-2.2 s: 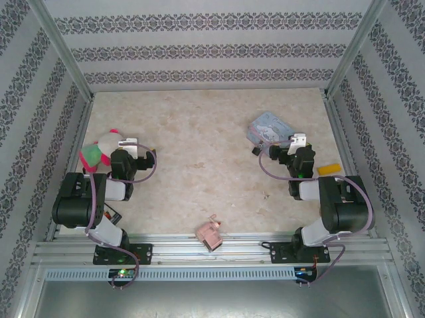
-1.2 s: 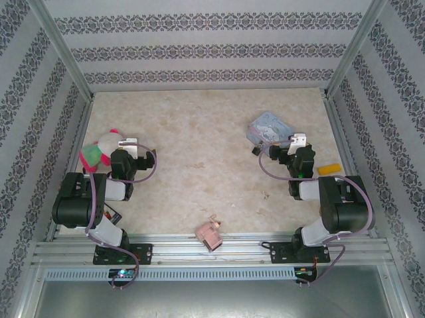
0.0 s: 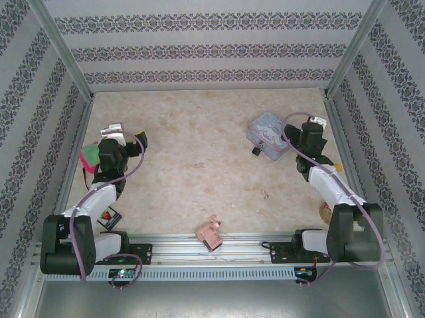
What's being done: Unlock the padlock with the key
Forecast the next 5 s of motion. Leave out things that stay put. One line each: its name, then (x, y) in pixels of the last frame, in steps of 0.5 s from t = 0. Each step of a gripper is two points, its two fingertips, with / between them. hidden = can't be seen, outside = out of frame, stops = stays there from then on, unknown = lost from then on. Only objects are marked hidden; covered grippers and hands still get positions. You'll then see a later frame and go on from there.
light blue cartoon tin box: (271, 135) (265, 133) (258, 131) (233, 132) (214, 136) (207, 143) (211, 151) (212, 152) (213, 152) (213, 148) (213, 145)
small black padlock: (257, 150) (255, 150) (252, 148) (230, 151) (214, 156) (208, 162) (213, 168) (214, 170) (214, 170) (214, 168) (216, 167)
robot's left gripper: (116, 136)/(140, 132) (121, 138)/(142, 133) (129, 139)/(148, 132) (149, 130)/(168, 124) (176, 126)/(192, 123) (183, 140)/(190, 139) (190, 156)/(198, 154) (190, 152)/(198, 150) (190, 151)/(198, 149) (190, 149)/(198, 147) (187, 147)/(198, 143)
robot's right gripper: (291, 128)/(313, 138) (282, 133)/(300, 145) (265, 129)/(281, 137) (241, 128)/(256, 131) (223, 133)/(235, 134) (216, 138)/(226, 139) (219, 143)/(231, 145) (224, 145)/(238, 146) (229, 156)/(241, 157) (228, 163)/(238, 164) (225, 157)/(235, 158)

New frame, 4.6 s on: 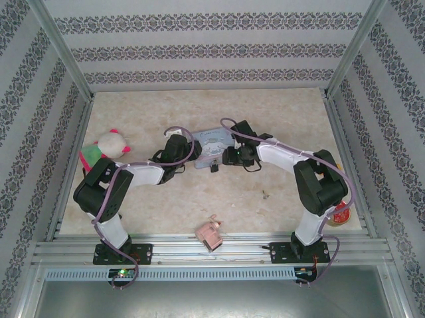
small silver keys on a ring: (266, 195) (266, 195) hidden hidden hidden hidden hidden (254, 178) (246, 176) (244, 178) (243, 179)
robot's left gripper: (190, 148)/(198, 145) (186, 148)/(198, 144) (171, 144)/(192, 139) (167, 143)/(188, 139) (166, 144)/(188, 141) (164, 146)/(186, 142) (164, 144)/(186, 140) (179, 140)/(199, 150) (219, 157)/(224, 180) (236, 168)/(235, 180) (239, 171)/(238, 182)
robot's right gripper: (226, 161)/(237, 162) (226, 158)/(237, 159) (259, 178)/(269, 180) (267, 196)/(276, 200) (262, 196)/(271, 200) (262, 196)/(268, 198) (266, 196)/(266, 196) (258, 180)/(258, 180) (251, 179)/(251, 179) (248, 181)/(249, 181) (247, 182)/(247, 182)

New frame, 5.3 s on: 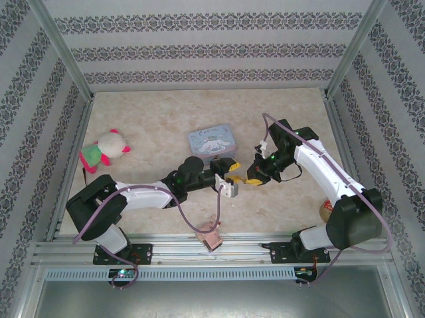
small silver keys on a ring: (242, 180) (242, 180) (241, 182) (243, 182) (245, 175) (237, 165) (229, 154) (226, 153) (225, 153) hidden hidden
robot's left gripper: (240, 166)/(240, 177) (239, 170)/(238, 179) (238, 175)/(237, 183) (240, 178)/(239, 183) (231, 153)/(235, 170) (219, 145)/(225, 160) (223, 149)/(228, 161) (225, 152)/(228, 160) (228, 156)/(228, 156) (225, 153)/(225, 153) (222, 152)/(222, 152)
robot's right gripper: (247, 182)/(247, 182) (246, 182)/(247, 182) (246, 181)/(247, 182) (246, 181)/(246, 181) (249, 174)/(250, 174) (236, 156)/(237, 156) (229, 153)/(230, 153) (227, 154)/(227, 155) (226, 154)/(226, 154) (229, 154)/(233, 156) (234, 160)/(240, 164)

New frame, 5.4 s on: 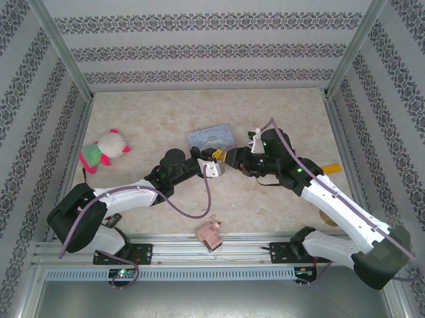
small silver keys on a ring: hidden hidden hidden hidden hidden (231, 146) (227, 141) (219, 142) (214, 142) stops
robot's left gripper: (222, 153)/(222, 153) (223, 154)/(223, 154) (224, 154)/(224, 154) (224, 154)/(224, 154) (222, 148)/(225, 159) (209, 136)/(222, 161) (191, 125)/(207, 131) (199, 130)/(208, 136) (205, 135)/(209, 140) (209, 139)/(211, 141) (209, 137)/(211, 139)
robot's right gripper: (223, 159)/(229, 163) (225, 156)/(229, 159) (225, 154)/(228, 156) (223, 154)/(225, 155) (226, 152)/(227, 153) (234, 146)/(235, 146) (232, 139)/(232, 139) (223, 141)/(223, 141) (215, 141)/(215, 141) stops

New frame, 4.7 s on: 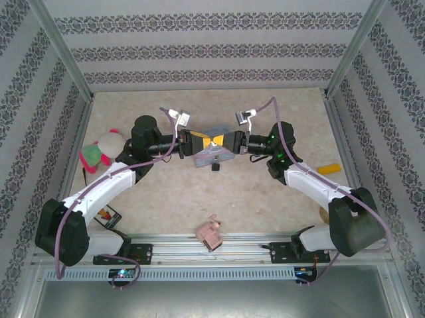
small silver keys on a ring: (212, 142) (212, 141) (214, 147) (216, 162) (217, 179) (215, 181) (214, 180) (216, 178) (218, 177) (219, 175) (218, 173)
robot's left gripper: (209, 139)/(210, 141) (210, 137)/(210, 137) (209, 140)/(209, 140) (215, 166)/(215, 166) (217, 173)/(217, 173) (215, 175)/(215, 175) (214, 174)/(214, 174) (216, 173)/(216, 173) (217, 171)/(217, 171) (218, 170)/(218, 170) (218, 166)/(218, 166)
robot's right gripper: (214, 140)/(214, 140) (213, 140)/(213, 140) (215, 140)/(215, 141) (227, 163)/(232, 162) (224, 178)/(230, 176) (220, 177)/(225, 175) (224, 177)/(229, 175) (223, 176)/(226, 174) (223, 173)/(226, 172) (222, 172)/(223, 171) (220, 173)/(221, 172)

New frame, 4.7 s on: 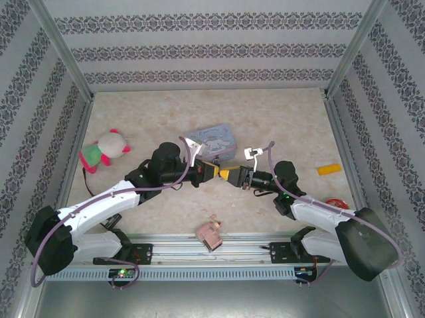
small silver keys on a ring: (219, 174) (218, 172) (217, 170) (217, 169) (217, 168) (218, 167) (220, 166) (222, 168) (238, 170) (244, 172) (246, 173)
robot's left gripper: (218, 169)/(218, 169) (217, 166)/(217, 166) (217, 164)/(217, 164) (217, 163)/(217, 163) (217, 161)/(217, 161) (217, 160)/(217, 160) (213, 158)/(218, 161) (199, 148)/(214, 153) (192, 157)/(212, 159) (200, 165)/(218, 167) (210, 167)/(225, 168)
robot's right gripper: (221, 173)/(222, 172) (219, 173)/(220, 172) (218, 171)/(218, 171) (217, 170)/(217, 169) (218, 168)/(219, 168) (220, 169)/(220, 169) (221, 169)/(221, 169) (226, 174)/(226, 174) (243, 174)/(243, 174) (246, 177)/(246, 177) (249, 178)/(249, 178)

